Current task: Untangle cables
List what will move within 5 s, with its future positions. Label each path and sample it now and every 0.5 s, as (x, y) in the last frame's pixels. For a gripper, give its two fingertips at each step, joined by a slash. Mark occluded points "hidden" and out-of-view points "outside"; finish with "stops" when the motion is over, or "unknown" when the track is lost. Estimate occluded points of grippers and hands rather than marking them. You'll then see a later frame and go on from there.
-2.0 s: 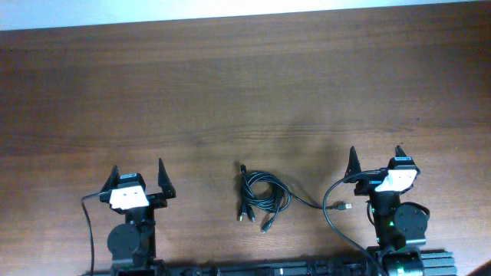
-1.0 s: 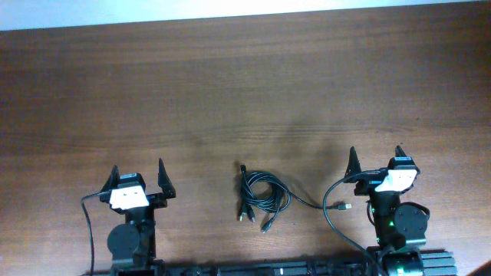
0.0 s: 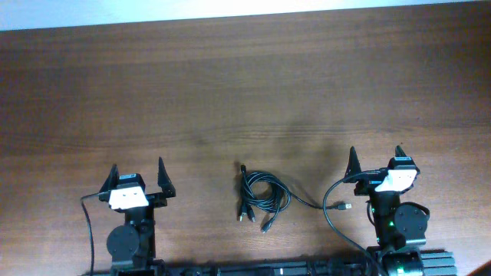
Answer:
black cable bundle: (266, 196) (266, 196) (266, 196) (266, 196) (266, 196) (266, 196) (267, 190) (268, 180) (273, 168) (292, 152) (303, 133)
robot's left gripper: (117, 165)/(159, 158) (120, 166)/(161, 160) (124, 164)/(166, 162) (169, 138)/(204, 156) (228, 133)/(244, 166) (264, 141)/(266, 177) (267, 158)/(266, 190) (267, 171)/(267, 178) (265, 146)/(265, 147) (282, 137)/(282, 138) (292, 125)/(292, 125)

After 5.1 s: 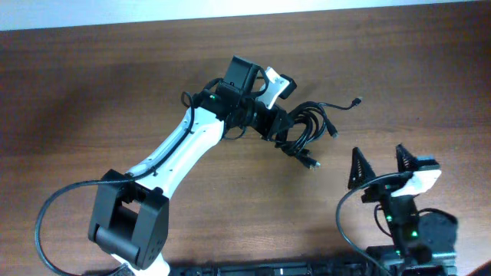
black cable bundle: (305, 129) (309, 116) (315, 116) (316, 132) (314, 139) (312, 142) (307, 140) (291, 129) (269, 129) (252, 115) (289, 84)
robot's left gripper: (292, 123)/(292, 123) (291, 105)/(291, 106) (298, 109)/(298, 110) (306, 116)/(306, 116) (311, 129)/(311, 130) (308, 129)/(308, 130) (301, 126)/(301, 127) (279, 105)/(279, 106) (251, 113)/(252, 114) (237, 98)/(237, 99) (268, 68)/(268, 69)
robot's right gripper: (355, 148)/(394, 145) (322, 130)/(347, 120) (324, 117)/(346, 106) (335, 110)/(335, 110) (336, 119)/(337, 119) (341, 113)/(355, 112) (353, 117)/(393, 123) (362, 124)/(403, 133) (361, 106)/(403, 112) (329, 131)/(364, 127) (335, 103)/(342, 130)

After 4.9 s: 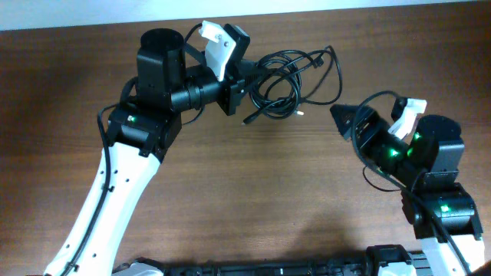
black cable bundle: (285, 83) (294, 93) (279, 107) (265, 119) (271, 119) (278, 109) (296, 104) (319, 110) (335, 110) stops
robot's left gripper: (265, 70)/(265, 70) (287, 78)/(287, 79) (258, 95)/(259, 96) (245, 102)/(246, 103) (263, 96)/(263, 97) (247, 85)/(247, 86) (294, 91)/(295, 92) (301, 89)/(313, 114) (274, 81)/(306, 109) (306, 96)/(317, 105) (311, 94)/(318, 100)
robot's right gripper: (333, 109)/(350, 129) (325, 103)/(324, 110) (326, 106)/(326, 106) (327, 109)/(341, 119) (302, 147)/(314, 134) (324, 137)/(352, 140) (306, 132)/(322, 118) (314, 121)/(314, 121) (333, 110)/(333, 110) stops

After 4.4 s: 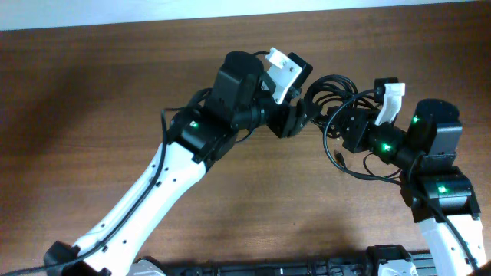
black cable bundle: (335, 110) (334, 111) (333, 112) (329, 113) (328, 115) (328, 113) (326, 110) (323, 110) (323, 114) (323, 116) (321, 108)
robot's left gripper: (302, 93)/(320, 109) (309, 94)/(319, 103) (321, 95)/(321, 95) (306, 86)/(306, 86) (282, 79)/(283, 79) (282, 86)/(297, 119) (300, 93)/(318, 125) (309, 97)/(310, 99) (321, 91)/(321, 91) (267, 56)/(275, 63) (291, 90)/(296, 120)

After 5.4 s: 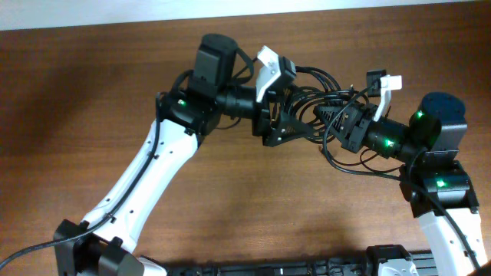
black cable bundle: (315, 109) (298, 102) (290, 97) (311, 108) (315, 113) (317, 112) (320, 110) (321, 110) (321, 112) (301, 94) (283, 88)
robot's left gripper: (306, 97)/(312, 130) (304, 104)/(304, 105) (285, 97)/(285, 98) (309, 114)/(310, 115) (315, 122)/(315, 123) (317, 119)/(319, 130) (284, 90)/(299, 118) (297, 101)/(314, 127) (316, 113)/(322, 122) (270, 94)/(270, 94) (242, 59)/(242, 59)
robot's right gripper: (317, 109)/(317, 109) (320, 119)/(338, 120) (323, 100)/(335, 110) (329, 94)/(337, 110) (334, 93)/(339, 108) (332, 94)/(332, 95) (331, 90)/(331, 90) (322, 92)/(322, 92) (319, 96)/(319, 96) (319, 95)/(319, 94) (320, 120)/(326, 123)

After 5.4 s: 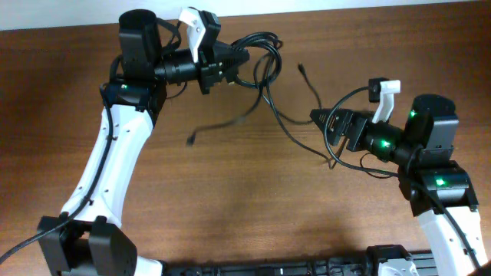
black cable bundle: (269, 84) (306, 102) (310, 101) (316, 102) (328, 109) (291, 92) (282, 93) (290, 105) (295, 117) (283, 127) (271, 137)
robot's left gripper: (248, 55)/(248, 55) (292, 79)/(292, 79) (304, 84)/(304, 84) (285, 71)/(285, 71) (308, 89)/(308, 89) (250, 57)/(250, 57) (270, 72)/(270, 72) (295, 90)/(295, 90) (275, 81)/(278, 88) (234, 72)/(261, 94) (178, 88)/(216, 96)
robot's right gripper: (313, 114)/(333, 114) (313, 107)/(324, 101) (318, 101)/(318, 101) (321, 100)/(322, 100) (341, 109)/(342, 109) (358, 104)/(381, 127) (319, 98)/(349, 92) (353, 97)/(385, 115) (337, 98)/(366, 111) (324, 102)/(350, 110) (273, 131)/(297, 139)

